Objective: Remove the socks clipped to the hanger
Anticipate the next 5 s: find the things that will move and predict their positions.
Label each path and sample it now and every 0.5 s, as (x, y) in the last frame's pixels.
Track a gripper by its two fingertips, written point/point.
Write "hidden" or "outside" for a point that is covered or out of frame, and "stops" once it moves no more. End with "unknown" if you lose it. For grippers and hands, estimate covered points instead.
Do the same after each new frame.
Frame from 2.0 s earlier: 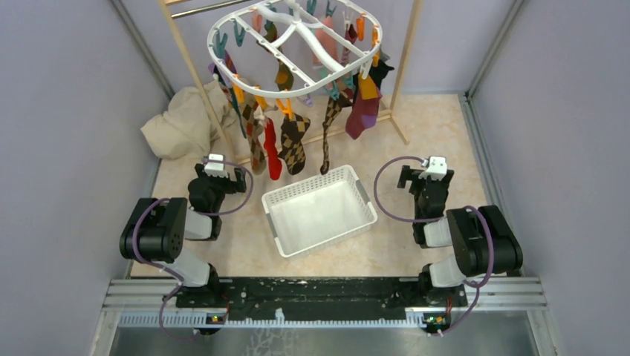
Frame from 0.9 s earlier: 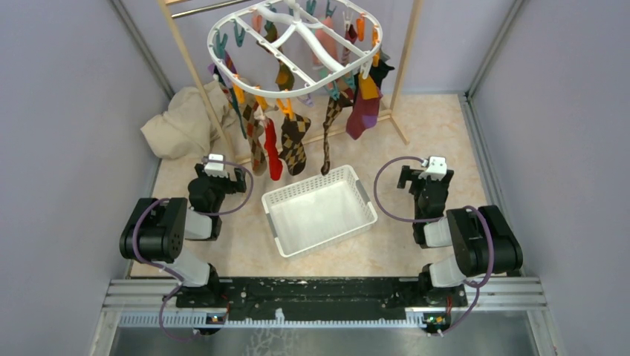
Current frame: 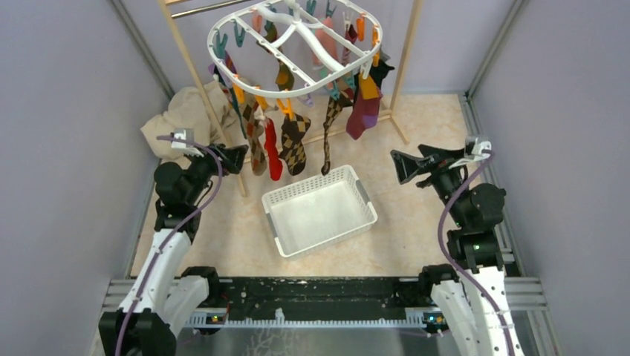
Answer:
robot's left gripper: (225, 144)/(246, 145) (271, 146)/(290, 155) (265, 135)/(290, 145) (258, 141)/(284, 145) (269, 165)/(291, 171) (280, 189)/(299, 196) (289, 184)/(312, 189) (285, 169)/(312, 171) (302, 165)/(302, 165) (293, 170)/(293, 170) (297, 180)/(297, 180)
robot's right gripper: (394, 149)/(420, 144) (361, 173)/(373, 177) (359, 162)/(384, 161) (371, 149)/(399, 151) (342, 174)/(366, 172) (335, 166)/(357, 163) (334, 171)/(356, 167) (344, 170)/(366, 167) (345, 171)/(368, 167) (338, 175)/(360, 170) (331, 161)/(353, 154)

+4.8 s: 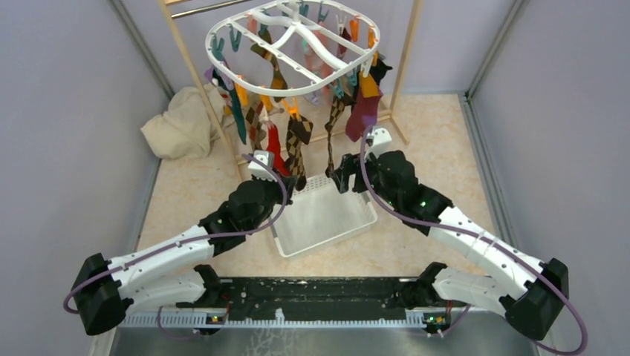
brown argyle sock: (297, 148) (298, 150) (296, 149) (294, 148) (300, 136) (300, 135) (298, 136) (301, 135) (303, 137) (300, 142) (298, 147)
robot's left gripper: (296, 177)/(296, 177) (297, 181)/(297, 181) (299, 177)/(299, 177) (293, 178)/(295, 178) (284, 183)/(296, 185) (265, 190)/(276, 190) (262, 201)/(272, 201) (260, 201)/(270, 201) (263, 203)/(280, 205) (282, 206)/(298, 211) (286, 202)/(302, 207)
robot's right gripper: (332, 172)/(353, 166) (328, 143)/(351, 136) (313, 129)/(336, 122) (290, 113)/(315, 104) (310, 151)/(338, 142) (298, 155)/(324, 147) (286, 154)/(312, 146) (287, 141)/(307, 139) (301, 139)/(302, 139) (298, 140)/(298, 140) (295, 147)/(296, 147)

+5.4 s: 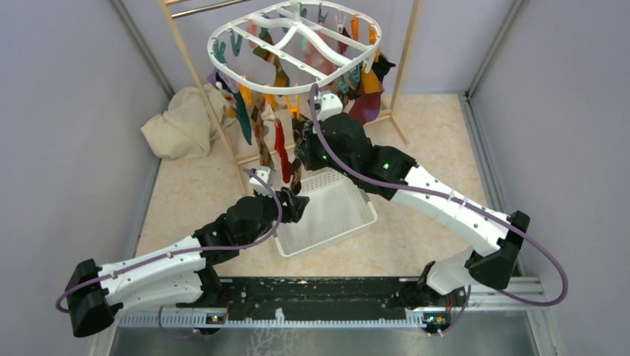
red sock with cream cuff: (281, 148) (280, 148) (280, 147) (281, 147) (284, 146) (283, 144) (279, 141) stops
robot's left gripper: (291, 193)/(308, 198) (307, 193)/(307, 193) (297, 187)/(313, 192) (290, 183)/(307, 187) (293, 182)/(312, 191) (301, 182)/(316, 188) (308, 178)/(308, 178) (305, 183)/(305, 183) stops
robot's right gripper: (297, 150)/(297, 150) (302, 148)/(303, 148) (302, 152)/(302, 152) (301, 154)/(302, 153) (302, 152)/(302, 152) (302, 152)/(302, 152) (299, 152)/(305, 151) (310, 159)/(328, 153) (304, 135)/(322, 127) (282, 122)/(299, 112) (278, 112)/(295, 103)

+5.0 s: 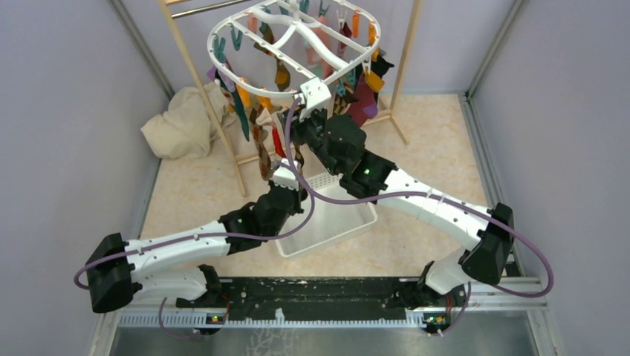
brown argyle sock: (297, 148) (298, 150) (294, 164) (297, 184) (309, 189) (317, 199) (313, 210) (309, 213) stops
red sock with cream cuff: (276, 137) (278, 139) (275, 140) (274, 138) (286, 136) (297, 138) (314, 141) (323, 138) (328, 129) (336, 122) (345, 129)
robot's left gripper: (301, 185)/(301, 185) (301, 185)/(301, 185) (301, 184)/(301, 184) (301, 184)/(301, 184) (311, 175)/(311, 175) (323, 187)/(323, 187) (311, 211)/(315, 212) (292, 220)/(318, 225) (294, 209)/(318, 215) stops
robot's right gripper: (278, 113)/(295, 104) (281, 101)/(297, 94) (284, 98)/(291, 96) (278, 102)/(299, 93) (310, 129)/(343, 119) (352, 139)/(386, 135) (349, 155)/(382, 150) (345, 160)/(378, 154) (344, 146)/(376, 140) (337, 140)/(357, 134) (344, 137)/(345, 137)

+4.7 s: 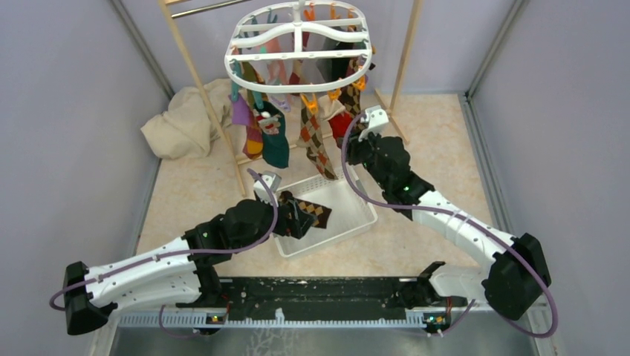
red sock with cream cuff: (340, 122) (349, 133) (343, 144) (333, 152) (328, 155) (324, 156) (321, 153) (320, 151) (321, 151) (321, 149) (323, 144)
robot's left gripper: (293, 209)/(316, 217) (300, 207)/(322, 217) (313, 201)/(332, 213) (317, 194)/(334, 208) (319, 188)/(338, 202) (306, 179)/(328, 192) (308, 176)/(330, 190) (324, 181)/(328, 184) (325, 181)/(325, 181) (324, 179)/(324, 179) (327, 170)/(327, 170)
robot's right gripper: (340, 137)/(348, 134) (345, 142)/(346, 142) (338, 157)/(338, 157) (327, 165)/(328, 165) (322, 167)/(322, 167) (319, 168)/(319, 168) (316, 172)/(317, 172) (315, 171)/(315, 171) (314, 173)/(321, 167) (331, 151)/(347, 144) (335, 120)/(350, 116)

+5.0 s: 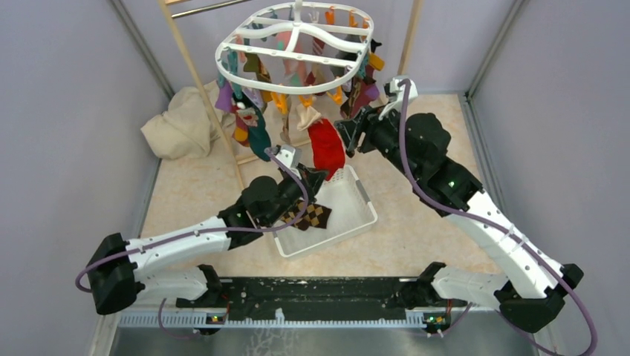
red sock with cream cuff: (323, 144) (316, 146) (308, 147) (309, 147) (308, 145) (309, 146) (308, 157) (318, 179) (328, 193) (331, 193) (337, 207)
robot's left gripper: (328, 170)/(328, 170) (324, 170)/(324, 170) (320, 170)/(320, 170) (321, 170)/(321, 170) (324, 172)/(324, 172) (324, 172)/(324, 172) (324, 172)/(324, 172) (324, 173)/(324, 173) (326, 177)/(326, 177) (332, 185)/(332, 185) (328, 196)/(342, 204)
robot's right gripper: (336, 122)/(352, 117) (309, 118)/(324, 114) (289, 103)/(305, 98) (278, 108)/(298, 101) (277, 107)/(298, 100) (281, 102)/(301, 97) (289, 98)/(296, 96) (289, 99)/(297, 97) (292, 111)/(318, 104) (343, 131)/(370, 127) (347, 149)/(373, 145)

